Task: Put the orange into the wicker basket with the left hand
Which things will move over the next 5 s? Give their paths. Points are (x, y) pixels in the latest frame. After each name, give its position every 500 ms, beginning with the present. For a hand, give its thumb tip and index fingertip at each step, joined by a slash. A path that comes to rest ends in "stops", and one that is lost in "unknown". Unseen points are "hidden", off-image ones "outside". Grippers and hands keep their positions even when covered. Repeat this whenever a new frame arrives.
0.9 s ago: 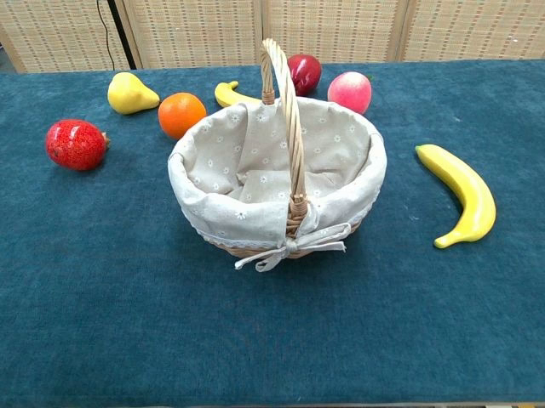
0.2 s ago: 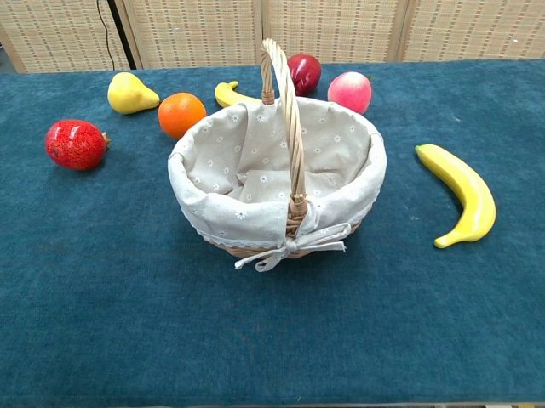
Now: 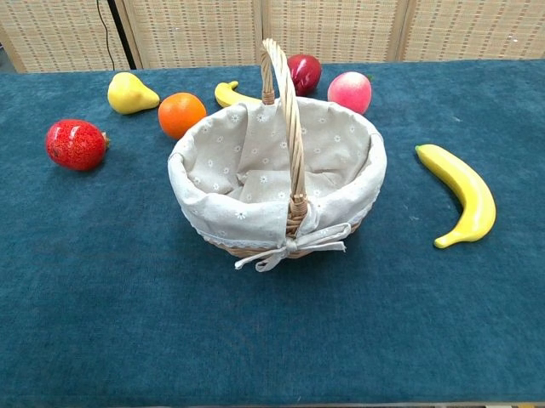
orange: (182, 116) (182, 116) (182, 116) (182, 116) (182, 116) (182, 116) (182, 116) (175, 90) (171, 57) (174, 37) (213, 59)
left robot hand: outside outside (39, 133)/(67, 41) (126, 147)/(157, 64) (138, 143)/(169, 66) (152, 135)/(180, 65) (175, 147)/(199, 95) (174, 122)/(193, 70) (174, 93)/(195, 37) (178, 81)/(205, 14) (214, 107)/(247, 34)

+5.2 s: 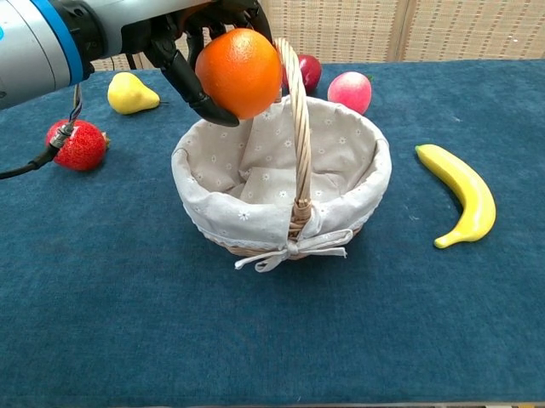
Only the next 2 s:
orange: (238, 74) (247, 170) (310, 177) stops
left robot hand: (238, 123)/(273, 49) (197, 135)/(266, 17) (158, 120)/(191, 3) outside outside

